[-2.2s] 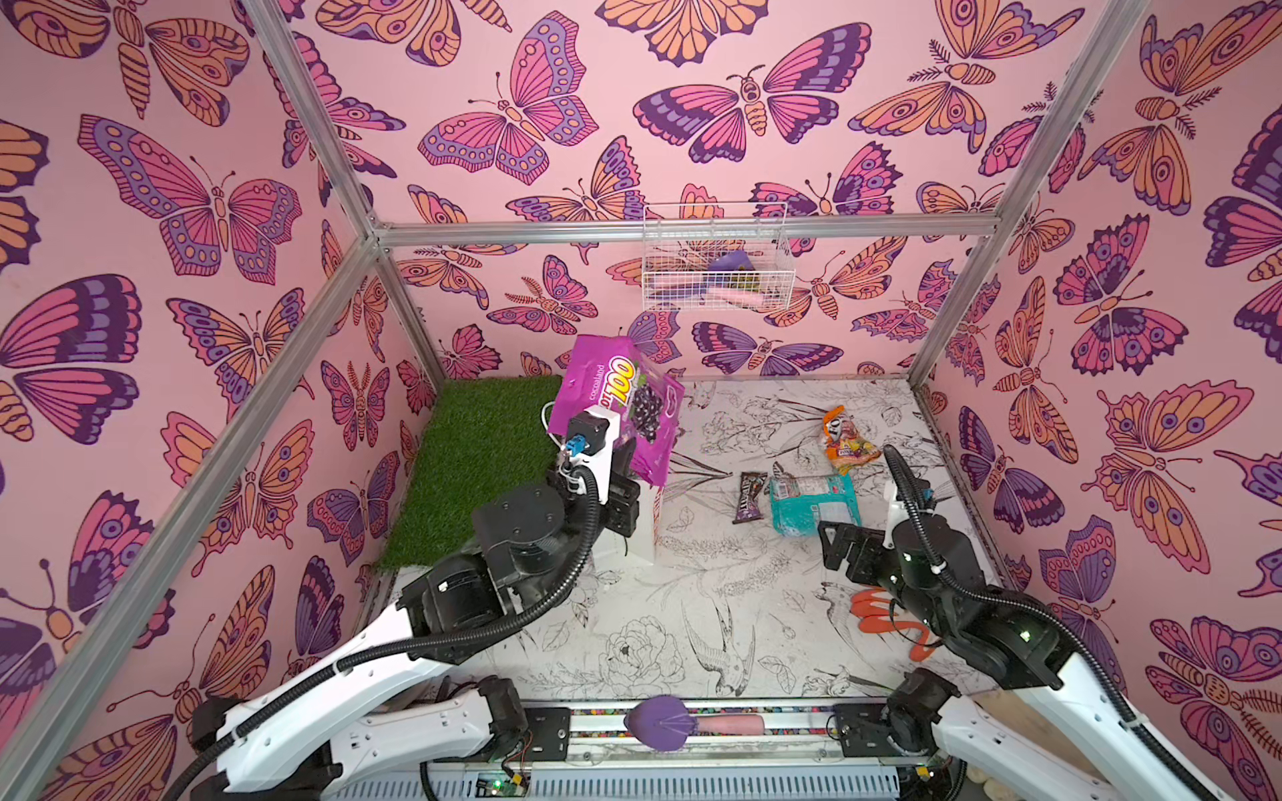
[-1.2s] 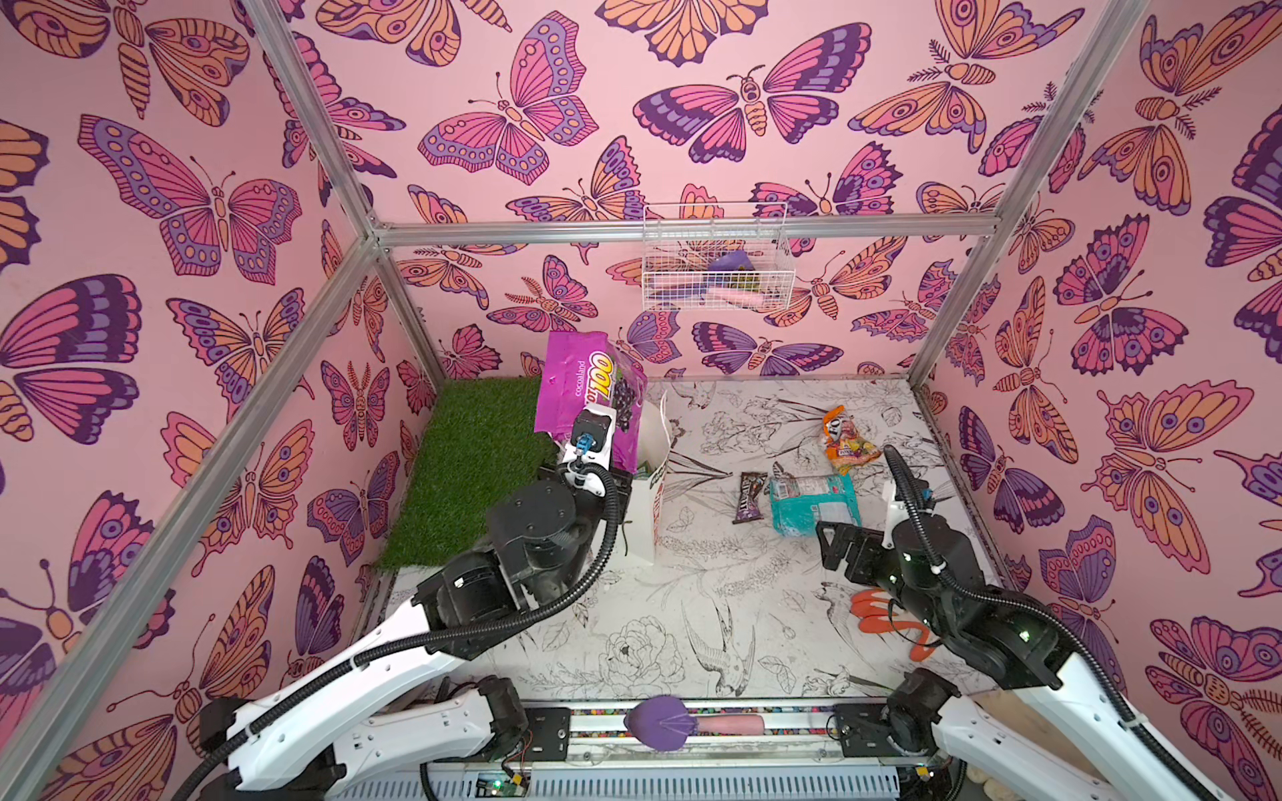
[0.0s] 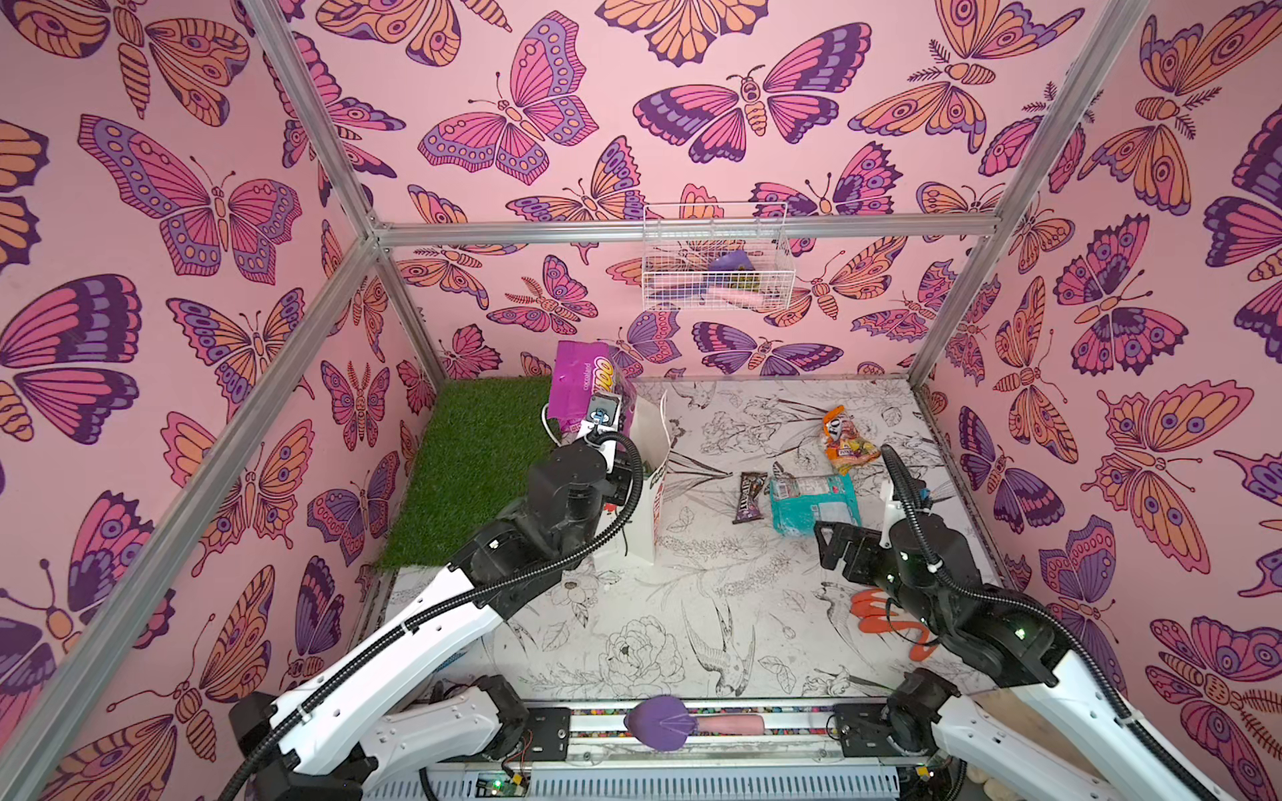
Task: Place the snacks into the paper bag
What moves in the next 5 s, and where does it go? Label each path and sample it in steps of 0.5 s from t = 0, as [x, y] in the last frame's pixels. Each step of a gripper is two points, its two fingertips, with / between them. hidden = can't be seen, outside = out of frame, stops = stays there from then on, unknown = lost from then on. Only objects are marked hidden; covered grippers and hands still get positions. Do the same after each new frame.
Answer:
purple snack bag: [593, 403] [593, 407] [594, 413] [595, 420] [595, 427] [598, 439] [600, 449] stops
robot's left gripper: [607, 429]/[609, 429] [610, 435]/[612, 435] [611, 443]/[613, 444] [612, 450]/[614, 450] [611, 458]/[613, 459] [605, 455]/[616, 459] [600, 449]/[613, 452] [606, 450]/[620, 455] [645, 469]/[662, 478] [678, 489]/[694, 500] [706, 520]/[721, 532]

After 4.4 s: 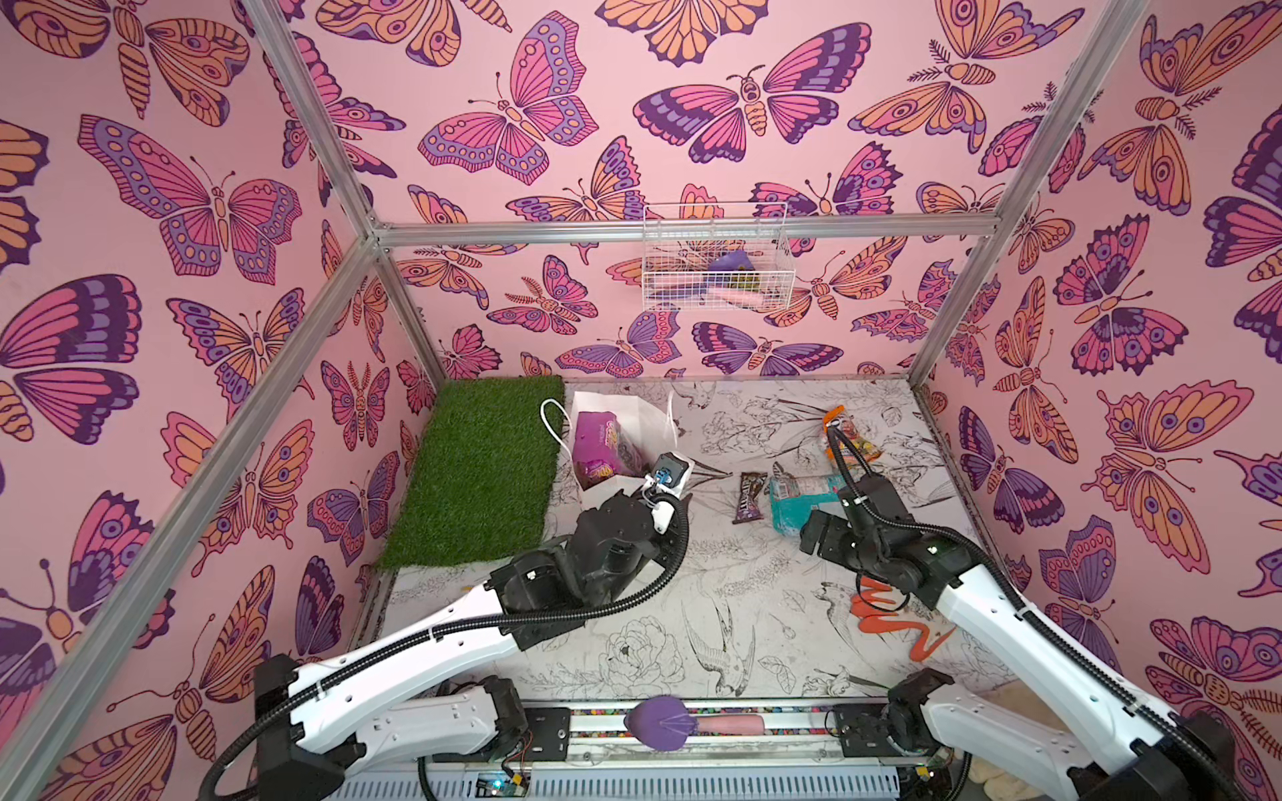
robot's left gripper: [675, 486]/[691, 497] [704, 516]/[719, 528] [721, 541]/[736, 553] [719, 554]/[736, 567] [717, 554]/[734, 567] stops
robot's right gripper: [802, 531]/[854, 552] [816, 533]/[864, 561] [819, 533]/[860, 566] [817, 526]/[850, 562] [826, 510]/[849, 549] [822, 500]/[839, 533] [829, 523]/[833, 530] [830, 532]/[830, 533] [844, 521]/[845, 522] [848, 528]/[848, 529] [852, 516]/[853, 517]

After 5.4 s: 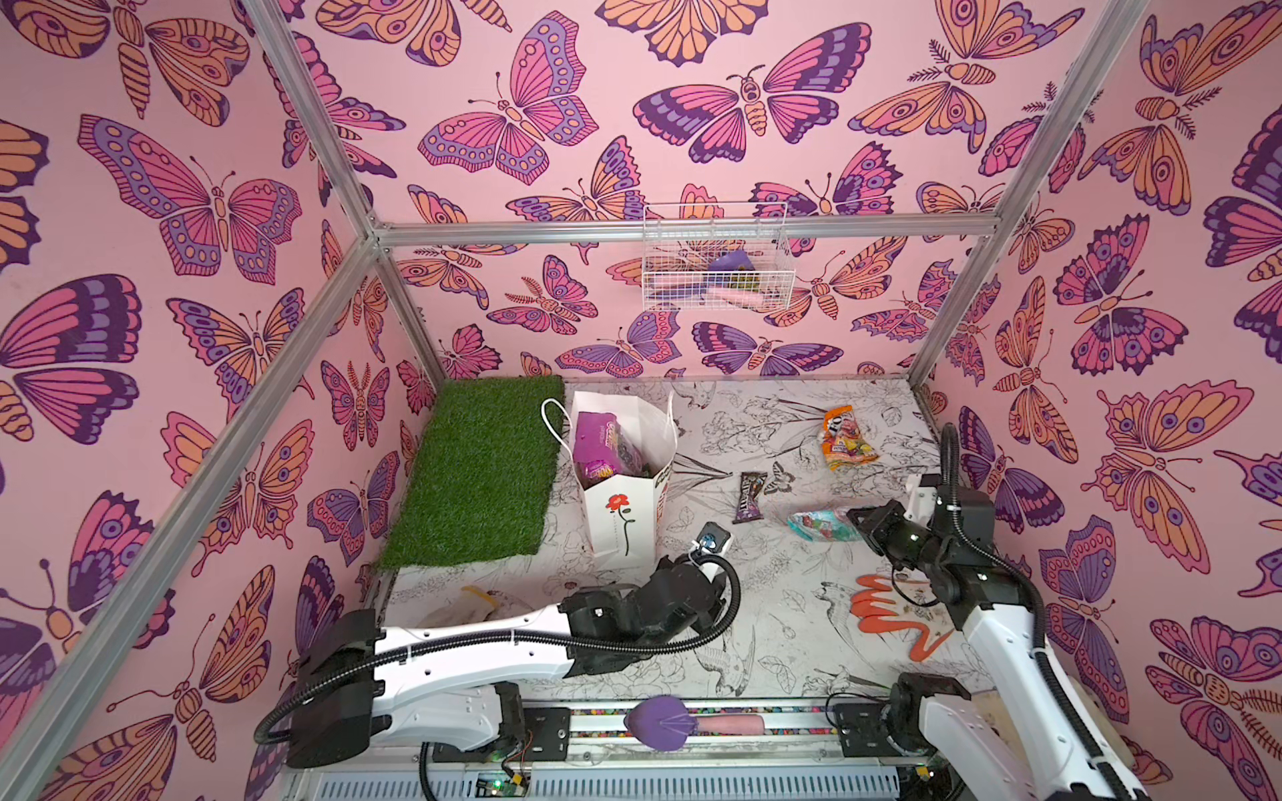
teal Fox's candy bag: [825, 521] [825, 517] [823, 499] [812, 489] [798, 477] [781, 462] [761, 451] [735, 443] [699, 441] [677, 467] [693, 543]
robot's left gripper: [711, 561]/[728, 574] [712, 562]/[729, 574] [708, 570]/[724, 582] [702, 577]/[718, 589] [695, 585]/[711, 596] [695, 585]/[712, 595] [692, 586]/[708, 596] [690, 587]/[706, 597] [685, 587]/[701, 598] stops
robot's right gripper: [849, 513]/[849, 513] [850, 504]/[850, 505] [846, 485]/[847, 485] [835, 474]/[835, 475] [820, 457]/[821, 458] [801, 441]/[802, 441] [775, 430]/[777, 430] [748, 421]/[749, 421] [710, 418]/[712, 418] [677, 400]/[678, 400] [661, 424]/[689, 410]

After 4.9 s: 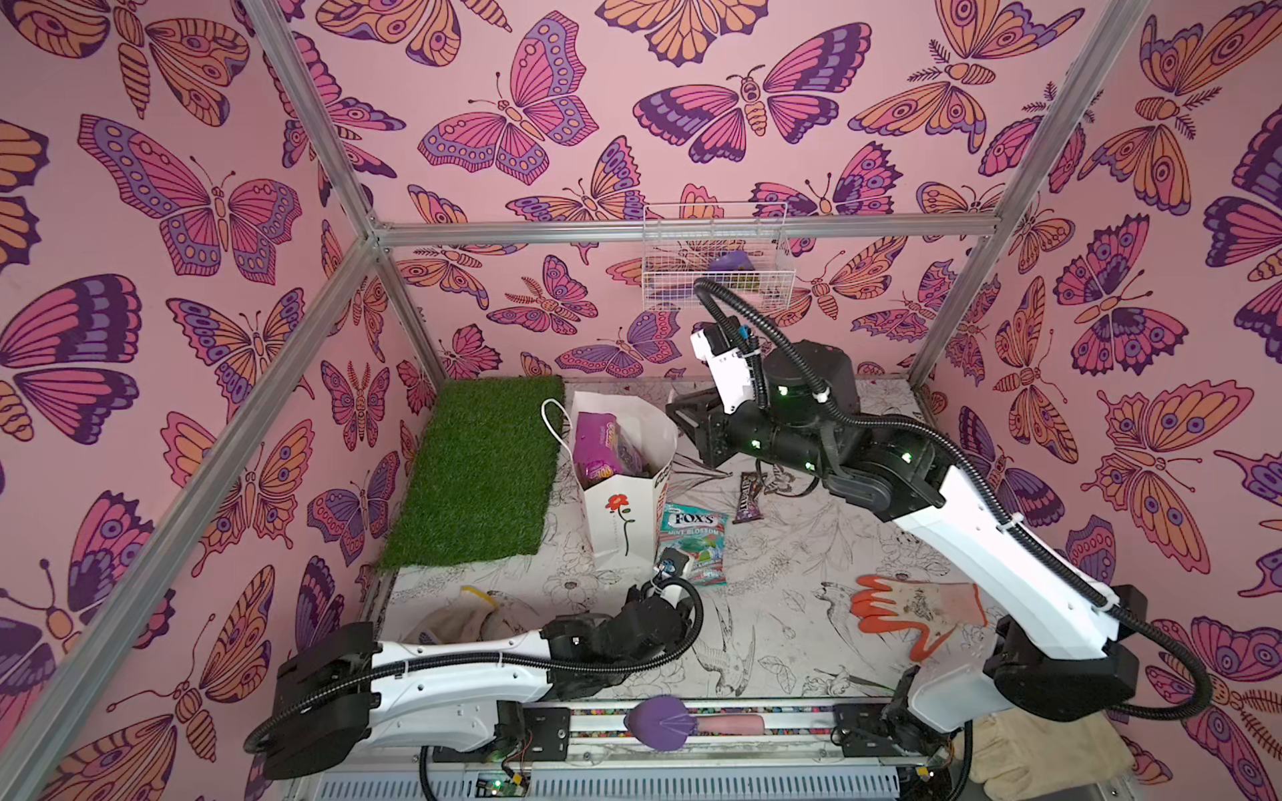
teal Fox's candy bag: [693, 543] [693, 543] [693, 543] [693, 543] [693, 543] [693, 543] [693, 543] [703, 540] [718, 527] [727, 502] [729, 479]
robot's right gripper: [666, 409]/[676, 404] [721, 451]/[771, 442] [715, 504]/[758, 505] [700, 532]/[739, 536] [695, 543]/[733, 549] [693, 547]/[725, 554] [700, 552]/[716, 557] [713, 548]/[719, 550] [730, 530]/[736, 532] [743, 508]/[748, 508] [745, 488]/[750, 488]

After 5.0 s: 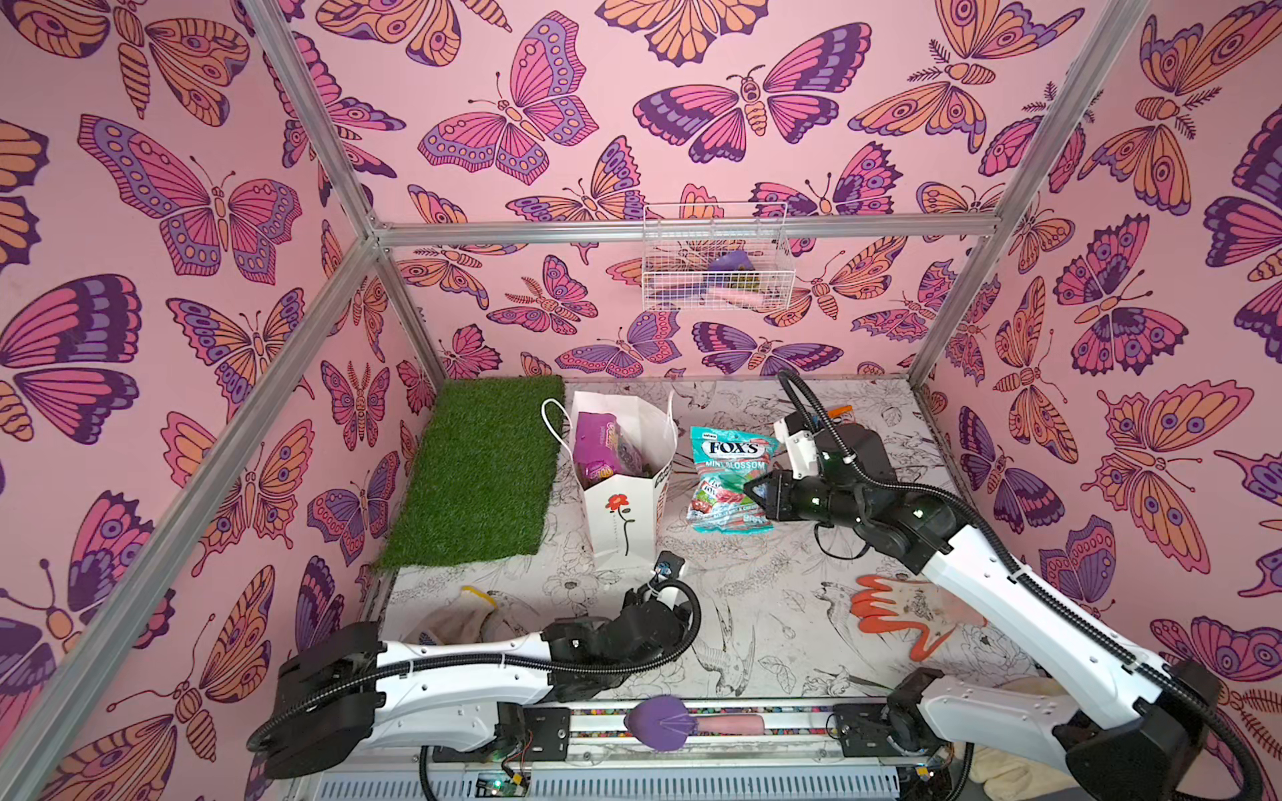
teal Fox's candy bag: [729, 479] [728, 460] [727, 442] [698, 427] [664, 413] [645, 407] [633, 411] [625, 421] [625, 429] stops
robot's right gripper: [745, 488]/[750, 488] [748, 473]/[754, 473] [747, 453]/[753, 452] [718, 438]/[725, 436] [679, 419]/[686, 417] [661, 412]/[668, 409] [649, 412]/[656, 409] [643, 420]/[650, 417] [640, 427]/[646, 423] stops

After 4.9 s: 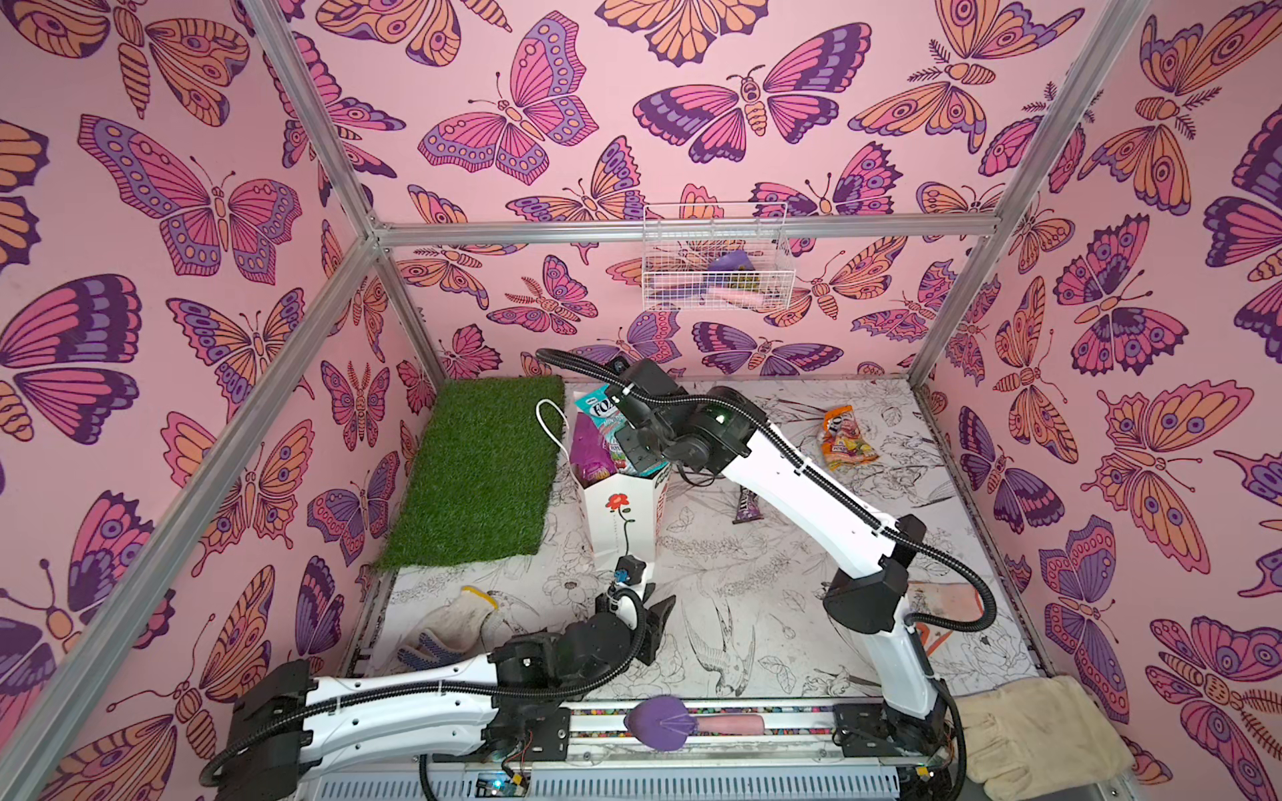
robot's left gripper: [654, 586]/[674, 598] [654, 586]/[674, 598] [651, 586]/[671, 597] [649, 587]/[672, 601] [685, 566]/[718, 587] [738, 551]/[773, 574] [756, 531]/[791, 550] [757, 518]/[791, 535] [749, 513]/[782, 527] stops
robot's right gripper: [636, 431]/[642, 427] [629, 434]/[642, 426] [610, 449]/[625, 440] [620, 447]/[662, 423] [686, 448]/[743, 423] [776, 450]/[839, 444] [826, 466]/[889, 474] [833, 482]/[895, 492] [838, 486]/[900, 498] stops

